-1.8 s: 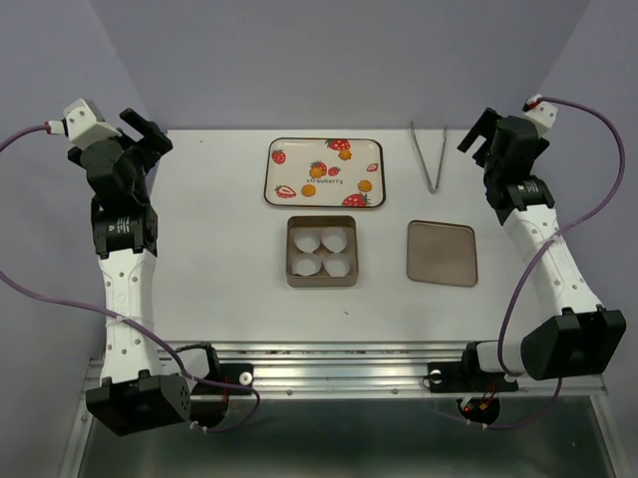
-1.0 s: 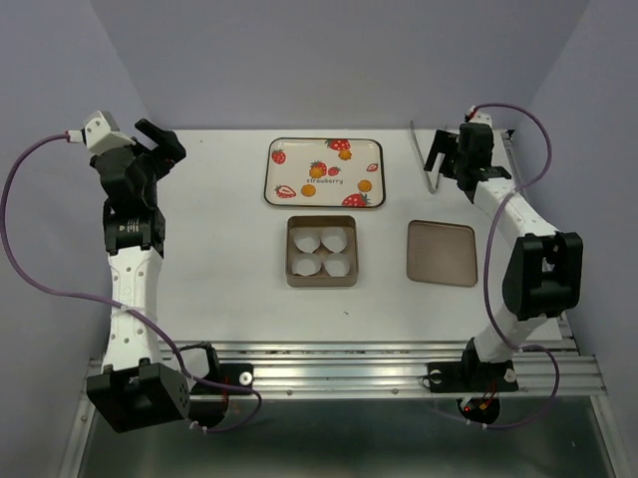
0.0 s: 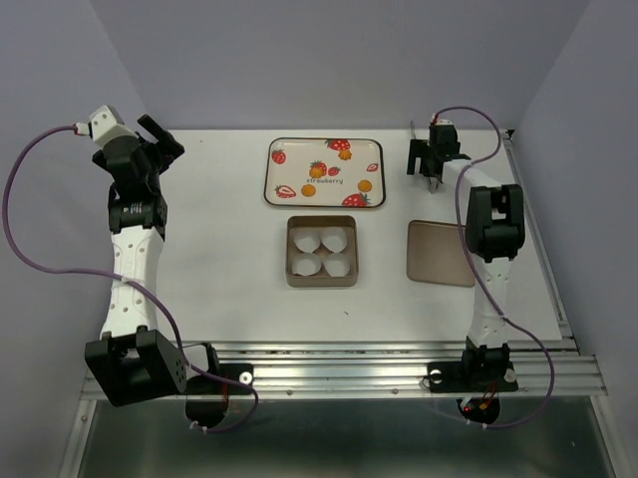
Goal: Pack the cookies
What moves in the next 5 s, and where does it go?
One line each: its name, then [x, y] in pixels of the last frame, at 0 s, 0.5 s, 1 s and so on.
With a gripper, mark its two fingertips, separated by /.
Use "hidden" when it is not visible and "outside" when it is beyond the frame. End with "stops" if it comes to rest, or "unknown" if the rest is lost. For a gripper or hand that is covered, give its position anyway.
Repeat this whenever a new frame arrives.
metal tongs: [430, 159] [430, 159] [430, 159] [432, 158] [431, 149] [430, 138] [393, 167] [386, 186] [386, 195] stops
robot's left gripper: [137, 156]/[167, 134] [138, 156]/[167, 134] [138, 156]/[168, 134] [136, 160]/[164, 137] [139, 160]/[167, 137] [149, 156]/[178, 136] [174, 159]/[203, 142] [182, 160]/[211, 145] [185, 163]/[214, 148] stops
robot's right gripper: [417, 169]/[445, 170] [417, 165]/[444, 168] [418, 163]/[445, 167] [423, 164]/[439, 165] [428, 153]/[442, 155] [426, 141]/[439, 140] [381, 180]/[394, 176] [384, 195]/[397, 191] [385, 203]/[400, 198] [382, 206]/[395, 202] [384, 203]/[394, 200]

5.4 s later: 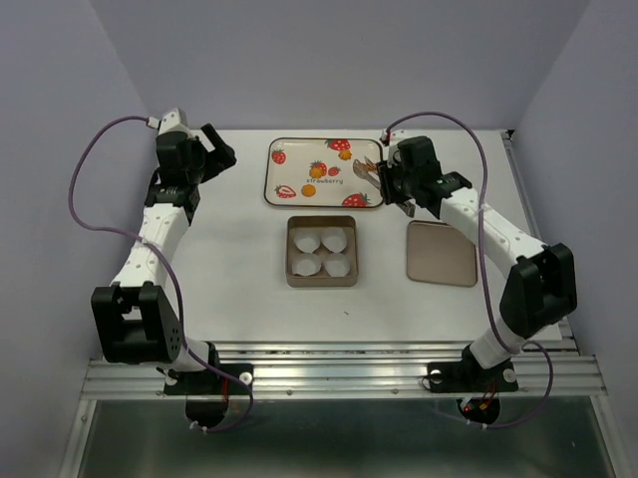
metal tongs: [382, 185] [368, 213] [359, 238] [361, 242] [360, 246] [359, 244] [360, 235] [360, 194] [368, 170] [366, 168] [363, 167]
round orange cookie: [365, 166] [344, 196] [329, 223] [334, 228] [336, 236] [336, 240] stops
robot's left gripper: [204, 164]/[232, 150] [235, 168]/[263, 157] [238, 170]/[267, 159] [236, 171]/[266, 160] [235, 173]/[264, 163] [232, 173]/[263, 162] [228, 170]/[259, 160] [216, 164]/[248, 152] stops
robot's right gripper: [381, 193]/[391, 189] [352, 227]/[361, 221] [360, 246]/[369, 239] [363, 250]/[372, 243] [361, 254]/[370, 248] [358, 255]/[371, 246] [359, 243]/[372, 233] [358, 196]/[371, 189] [370, 176]/[385, 171] [366, 175]/[380, 169] [363, 175]/[377, 169]

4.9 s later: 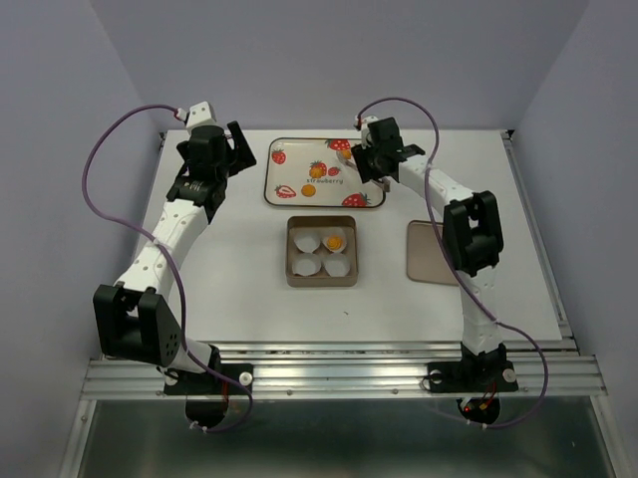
metal tongs: [364, 167] [362, 166] [362, 167] [369, 157] [339, 203] [341, 229] [339, 242] [338, 247] [337, 246] [336, 242] [337, 214]
flower-shaped orange cookie: [345, 154] [345, 154] [346, 153] [350, 139] [307, 183] [307, 212] [306, 230] [307, 239] [307, 243] stops
robot's right gripper: [364, 175]/[378, 169] [362, 175]/[375, 170] [363, 174]/[373, 170] [368, 165]/[378, 161] [343, 211]/[351, 203] [340, 239]/[348, 231] [340, 252]/[348, 245] [339, 255]/[346, 248] [336, 256]/[347, 245] [335, 253]/[346, 242] [340, 203]/[354, 194]

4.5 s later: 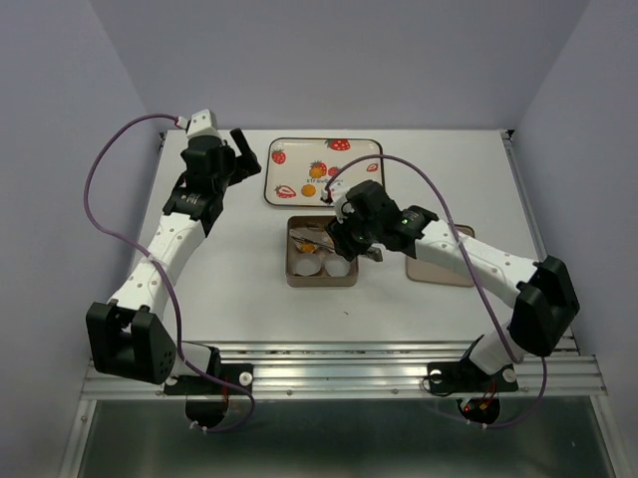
metal tongs: [336, 242] [337, 215] [338, 187] [337, 187] [336, 185] [335, 184] [334, 183] [334, 184] [336, 180] [341, 185] [351, 208]
flower-shaped orange cookie: [316, 172] [316, 172] [316, 172] [316, 172] [316, 172] [316, 172] [316, 172] [316, 170] [318, 164] [320, 167] [324, 191]
robot's left gripper: [222, 167]/[254, 155] [219, 156]/[251, 144] [218, 152]/[249, 140] [220, 153]/[252, 141] [222, 155]/[253, 144] [222, 156]/[253, 144] [221, 156]/[252, 144] [221, 156]/[252, 144] [223, 156]/[254, 144] [225, 155]/[255, 143] [231, 151]/[261, 140]
robot's right gripper: [335, 252]/[346, 240] [341, 200]/[355, 191] [338, 192]/[352, 185] [337, 196]/[352, 188] [335, 193]/[349, 186] [333, 192]/[347, 185] [334, 192]/[346, 186] [335, 192]/[345, 186] [336, 187]/[346, 182] [341, 189]/[351, 184] [357, 205]/[367, 200]

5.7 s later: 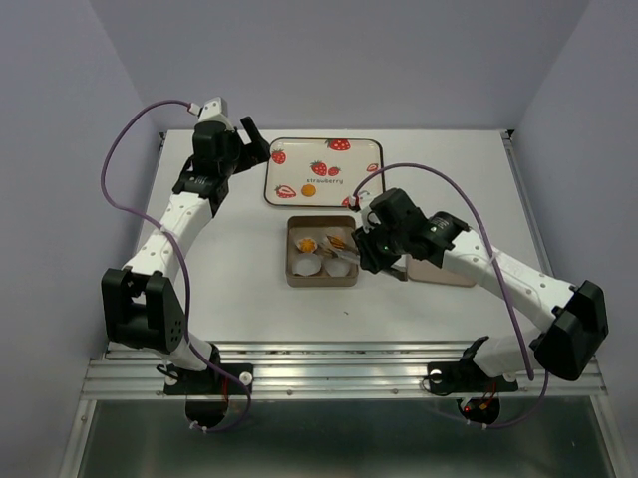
metal tongs: [362, 259] [366, 267] [366, 269] [366, 264] [365, 258] [365, 252] [346, 215] [331, 192] [329, 194] stops
flower-shaped orange cookie: [328, 246] [333, 258] [336, 263] stops
robot's right gripper: [361, 267]/[370, 260] [366, 274]/[374, 268] [366, 276]/[374, 269] [364, 275]/[375, 266] [364, 273]/[376, 263] [364, 261]/[376, 251] [343, 211]/[355, 204] [329, 197]/[341, 190] [328, 201]/[342, 192] stops

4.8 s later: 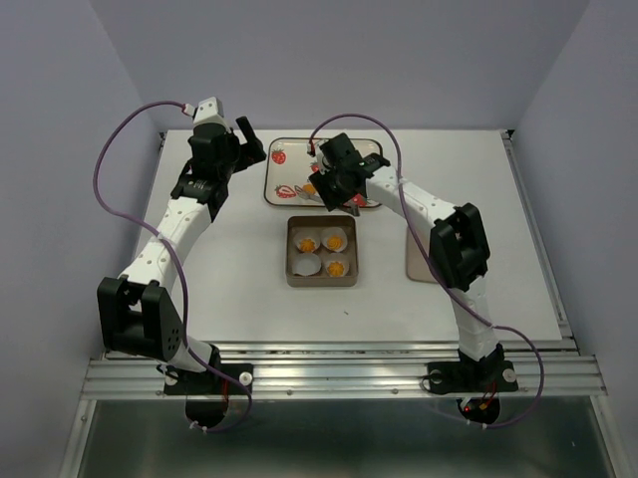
metal tongs: [327, 197] [328, 197] [328, 196] [326, 189] [338, 195] [337, 230] [339, 245] [341, 257] [342, 262] stops
round orange cookie: [308, 190] [309, 188] [310, 186] [308, 179] [313, 181] [302, 218] [304, 238] [306, 254] [307, 262] stops
robot's right gripper: [329, 205]/[343, 196] [330, 204]/[342, 196] [330, 200]/[340, 194] [329, 194]/[338, 188] [337, 202]/[346, 195] [338, 237]/[345, 229] [345, 259]/[352, 251] [344, 266]/[351, 258] [343, 269]/[349, 261] stops

